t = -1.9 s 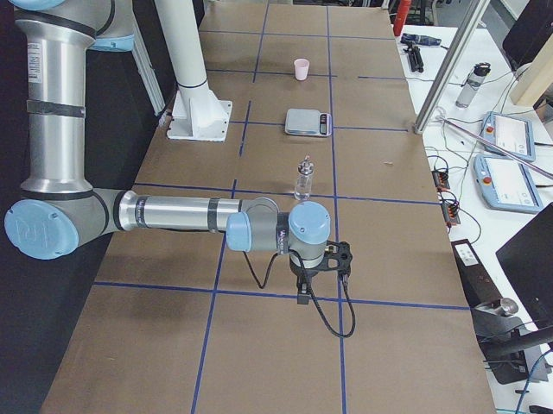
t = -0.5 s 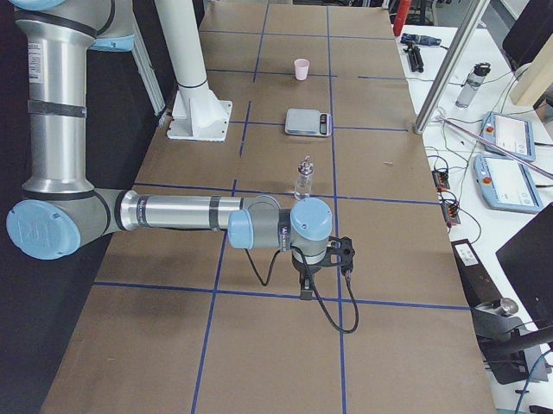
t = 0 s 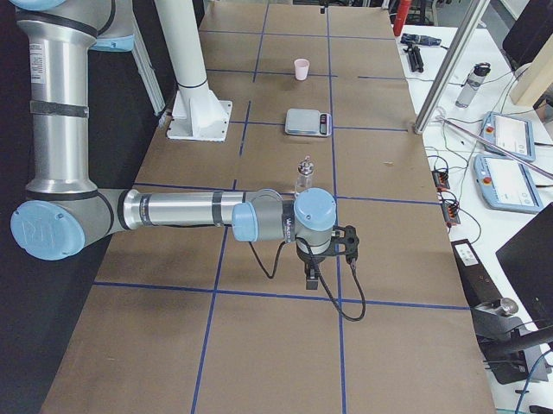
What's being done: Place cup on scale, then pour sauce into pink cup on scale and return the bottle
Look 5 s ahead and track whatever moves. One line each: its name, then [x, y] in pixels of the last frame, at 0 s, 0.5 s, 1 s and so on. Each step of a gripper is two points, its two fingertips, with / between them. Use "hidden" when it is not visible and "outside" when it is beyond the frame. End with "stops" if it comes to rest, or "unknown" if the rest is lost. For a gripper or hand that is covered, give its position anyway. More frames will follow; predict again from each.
robot's left gripper: [326, 9]/[322, 14] [315, 24]/[316, 31] [305, 38]/[308, 46] [300, 50]/[304, 58] [302, 57]/[305, 65] [302, 58]/[305, 66] [301, 60]/[304, 66] [300, 63]/[302, 67] [300, 64]/[300, 65] [298, 58]/[298, 58] [304, 62]/[304, 62]
robot's right gripper: [310, 252]/[311, 283] [311, 248]/[312, 279] [311, 244]/[312, 275] [310, 247]/[310, 278] [310, 246]/[311, 277] [312, 242]/[313, 272] [312, 240]/[313, 271] [312, 240]/[314, 270] [314, 238]/[316, 268] [318, 232]/[321, 262] [318, 229]/[321, 259]

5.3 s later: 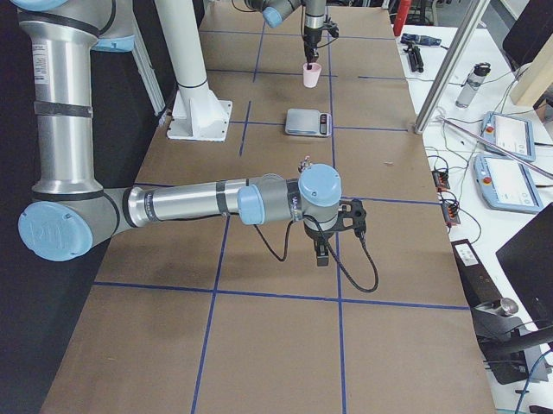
pink cup: [311, 75] [310, 85] [310, 95] [309, 105] [308, 107] [306, 109] stops
robot's left gripper: [309, 70]/[309, 70] [309, 83]/[310, 83] [309, 95]/[309, 95] [307, 99]/[307, 100] [303, 103]/[303, 103] [303, 104]/[303, 105] [301, 96]/[306, 104] [300, 74]/[304, 83] [301, 53]/[303, 61] [302, 41]/[304, 49] [307, 30]/[307, 38]
robot's right gripper: [318, 229]/[321, 259] [317, 231]/[320, 260] [319, 229]/[321, 259] [319, 228]/[322, 258] [320, 228]/[322, 258] [320, 228]/[322, 257] [320, 227]/[323, 257] [319, 216]/[321, 246] [310, 182]/[310, 207] [288, 150]/[283, 171] [280, 141]/[275, 160]

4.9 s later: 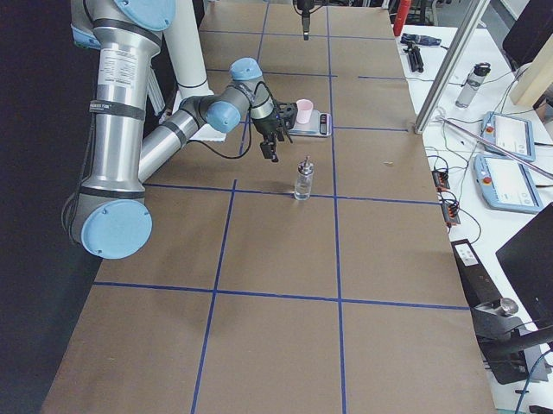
robot's left gripper: [306, 32]/[306, 40] [309, 28]/[307, 37] [312, 22]/[309, 31] [316, 15]/[311, 24] [319, 10]/[313, 20] [325, 8]/[318, 17] stops
robot's right gripper: [282, 142]/[276, 161] [277, 151]/[275, 170] [279, 162]/[280, 182] [280, 168]/[282, 187] [281, 170]/[283, 188] [284, 173]/[287, 192] [285, 175]/[289, 193] [290, 175]/[294, 192] [294, 179]/[298, 196] [299, 174]/[303, 190] [302, 174]/[306, 190]

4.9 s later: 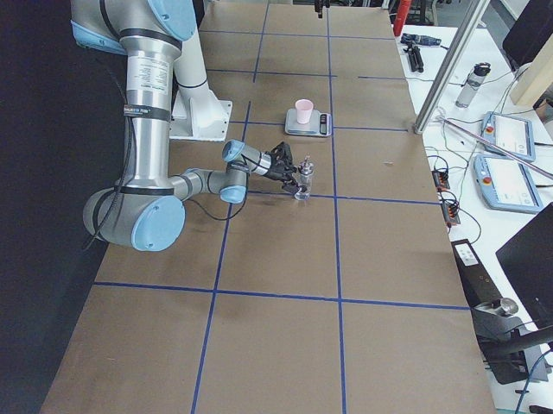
clear glass sauce bottle with metal spout: [303, 180] [304, 180] [305, 180] [305, 179] [311, 173] [322, 160] [330, 144] [333, 134] [334, 126] [327, 122] [321, 118]
robot's left gripper: [327, 9]/[321, 19] [328, 9]/[321, 18] [328, 9]/[321, 18] [328, 8]/[321, 18] [328, 8]/[321, 17] [329, 6]/[322, 16] outside/[326, 5] outside/[328, 0] outside outside outside
robot's right gripper: [302, 173]/[306, 190] [304, 174]/[308, 191] [306, 174]/[311, 191] [308, 175]/[312, 191] [314, 172]/[317, 184] [326, 160]/[330, 172] [332, 146]/[340, 155] [338, 136]/[346, 144] [337, 129]/[345, 136] [330, 122]/[337, 123] [322, 116]/[329, 113]

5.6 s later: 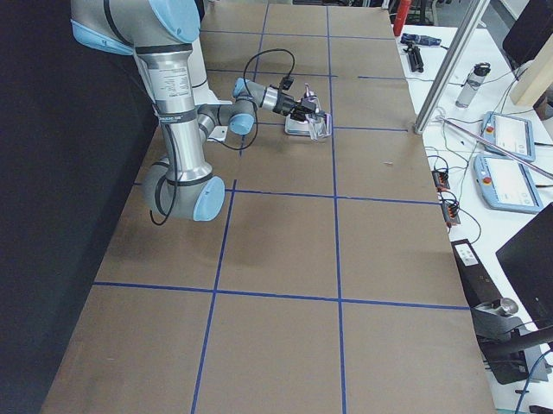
robot's right gripper: [319, 121]/[324, 116] [321, 122]/[326, 114] [324, 122]/[328, 111] [325, 121]/[328, 109] [326, 120]/[329, 107] stops

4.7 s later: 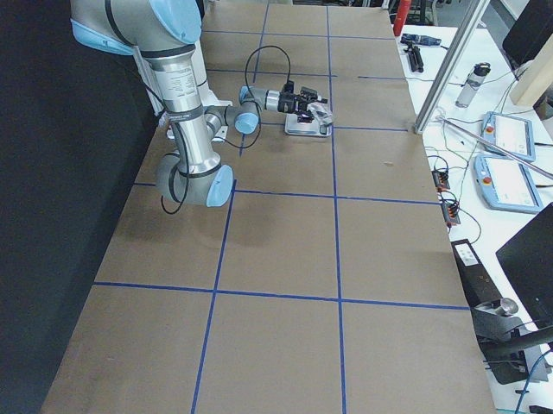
clear glass sauce bottle with metal spout: [318, 111] [317, 110] [315, 108] [314, 106] [312, 107] [310, 108] [310, 114] [313, 133] [315, 151] [315, 164] [314, 169]
robot's right gripper: [325, 117]/[328, 103] [325, 117]/[328, 104] [323, 117]/[326, 106] [319, 112]/[322, 105] [316, 106]/[319, 105] [314, 106]/[317, 112] [317, 117]/[318, 127] [323, 133]/[324, 145] [323, 151]/[324, 163] [322, 165]/[321, 176] [321, 169]/[319, 181]

